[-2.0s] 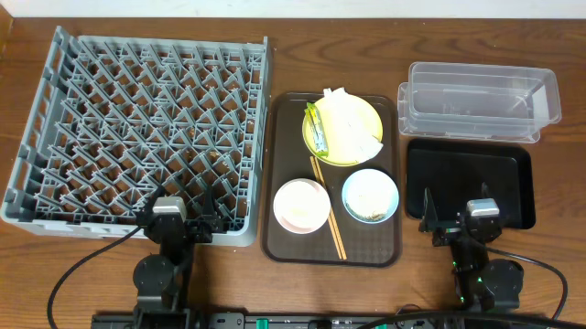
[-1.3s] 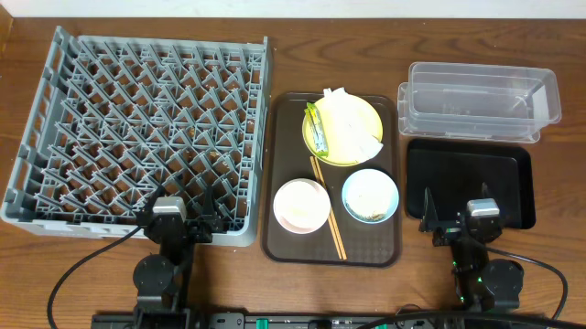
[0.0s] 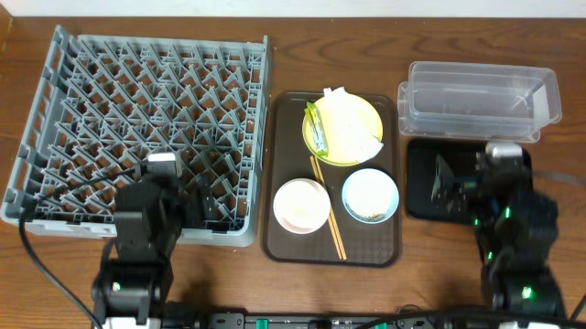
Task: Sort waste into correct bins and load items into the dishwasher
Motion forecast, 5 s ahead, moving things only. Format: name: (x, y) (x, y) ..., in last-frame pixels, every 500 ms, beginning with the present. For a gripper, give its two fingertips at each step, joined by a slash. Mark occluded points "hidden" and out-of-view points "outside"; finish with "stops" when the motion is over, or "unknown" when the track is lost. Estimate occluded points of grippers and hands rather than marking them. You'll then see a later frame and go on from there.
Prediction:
white paper napkin: (353, 125) (353, 125) (353, 125) (353, 125) (369, 55) (432, 96) (462, 117) stops
green snack wrapper: (316, 129) (316, 129) (316, 129) (316, 129) (316, 129) (316, 129) (316, 129) (316, 127) (403, 71) (478, 99) (464, 105)
robot's right gripper: (438, 155)/(493, 153) (415, 128)/(464, 120) (352, 118)/(390, 107) (342, 140)/(365, 135) (381, 97)/(381, 97) (468, 86)/(471, 95) (382, 66)/(417, 77) (312, 134)/(336, 130) (359, 99)/(359, 99) (481, 85)/(492, 109) (442, 102)/(484, 121)

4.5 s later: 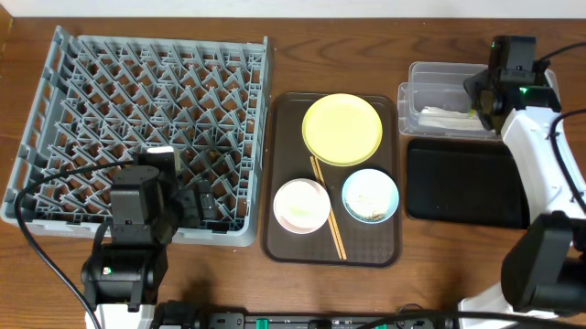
green snack wrapper: (478, 99) (464, 105) stops
light blue bowl: (370, 196) (370, 196) (370, 196) (370, 196) (370, 196) (391, 191) (418, 186) (441, 180) (446, 173) (457, 169) (468, 170)
rice and food scraps: (370, 198) (370, 198) (370, 198) (370, 198) (370, 198) (391, 195) (418, 191) (442, 188) (452, 190) (461, 192) (463, 193)
robot's right gripper: (481, 85)/(492, 109) (442, 102)/(484, 121) (354, 180)/(393, 176) (336, 191)/(362, 192) (335, 192)/(348, 193) (348, 194)/(348, 194) (372, 175)/(372, 175) (427, 165)/(427, 165) (443, 156)/(443, 156) (468, 153)/(468, 153) (485, 154)/(485, 154)

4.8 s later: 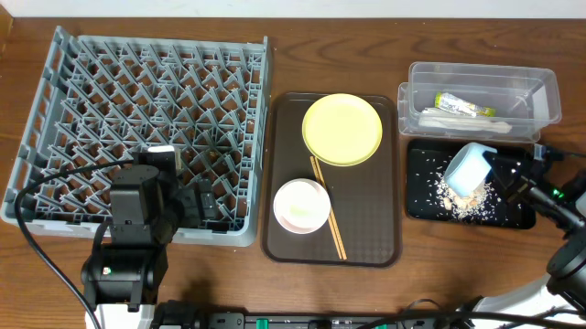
light blue bowl: (469, 169) (468, 171) (467, 173) (454, 165) (425, 142) (367, 124) (337, 127) stops
white cup: (301, 205) (301, 205) (301, 205) (301, 205) (301, 205) (301, 205) (301, 205) (301, 205) (301, 205) (302, 175) (302, 145)
robot's left gripper: (160, 180)/(209, 178) (160, 180)/(209, 178) (160, 180)/(209, 178) (160, 180)/(209, 178) (160, 180)/(209, 178) (160, 180)/(209, 178) (160, 180)/(209, 178) (160, 180)/(209, 178) (160, 180)/(209, 178) (162, 178)/(211, 177) (232, 131)/(266, 145)
robot's right gripper: (484, 154)/(484, 154) (480, 160)/(480, 160) (479, 157)/(479, 157) (467, 166)/(467, 166) (426, 141)/(426, 141) (339, 127)/(339, 127) (321, 146)/(321, 145) (313, 148)/(330, 138) (306, 198)/(317, 192) (323, 179)/(323, 179) (341, 112)/(341, 112)

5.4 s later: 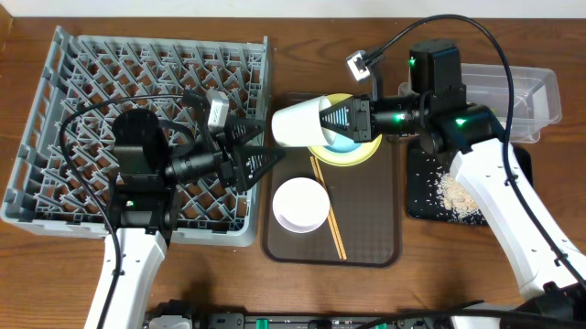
white cup: (302, 123) (288, 137) (284, 139) (282, 142) (274, 143) (245, 142) (216, 140) (178, 146) (175, 156) (179, 159) (180, 159)
robot's left gripper: (266, 123)/(283, 151) (273, 127)/(283, 163) (282, 128)/(289, 169) (287, 131)/(292, 168) (287, 133)/(292, 165) (278, 128)/(284, 158) (212, 144)/(237, 141) (148, 159)/(183, 149) (158, 158)/(190, 149) (155, 162)/(197, 150) (177, 146)/(224, 140)
robot's right gripper: (316, 118)/(316, 118) (295, 135)/(295, 135) (295, 135)/(295, 135) (291, 140)/(291, 140) (289, 141)/(289, 141) (302, 133)/(305, 132) (350, 139)/(362, 140) (366, 149)/(379, 148) (367, 150)/(380, 149) (367, 150)/(381, 149) (377, 147)/(406, 145)

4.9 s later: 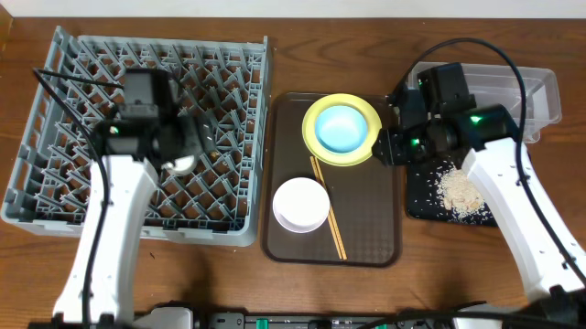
pale pink bowl: (301, 206) (301, 206) (301, 206) (298, 192) (295, 178) (283, 157) (238, 109) (224, 106) (214, 103) (215, 104) (210, 104)
robot's left gripper: (164, 143)/(211, 135) (264, 167)/(307, 178) (312, 204)/(344, 222) (320, 219)/(328, 224) (323, 217)/(324, 218) (313, 153)/(315, 154) (254, 103)/(255, 103) (223, 89)/(224, 89) (212, 91)/(212, 90) (212, 91)/(212, 91) (197, 98)/(200, 93)
robot's right gripper: (376, 150)/(396, 148) (422, 130)/(472, 138) (432, 132)/(481, 145) (432, 134)/(481, 147) (432, 135)/(481, 148) stops

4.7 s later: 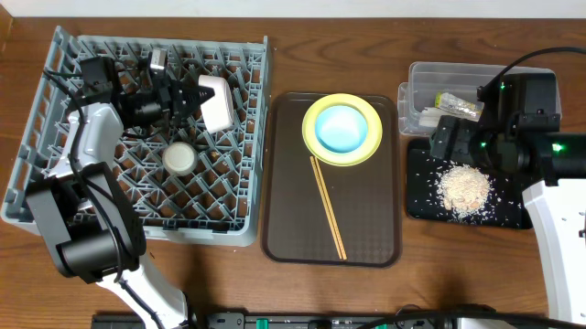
pale pink bowl: (216, 104) (206, 103) (197, 102) (202, 102) stops
robot's left gripper: (212, 92)/(212, 91) (182, 105)/(189, 92) (169, 107)/(177, 94) (175, 100)/(176, 96) (182, 96)/(182, 94) (185, 98)/(185, 93) (167, 76)/(167, 60) (203, 85)/(227, 74) (308, 94)/(340, 107) (352, 136)/(374, 154) (343, 142)/(360, 156)
robot's right gripper: (433, 137)/(480, 150) (433, 139)/(480, 152) (433, 140)/(480, 152) (433, 140)/(480, 152) (433, 140)/(480, 152) (433, 140)/(480, 152) (433, 140)/(480, 153) (432, 143)/(480, 156) (448, 152)/(500, 168) stops

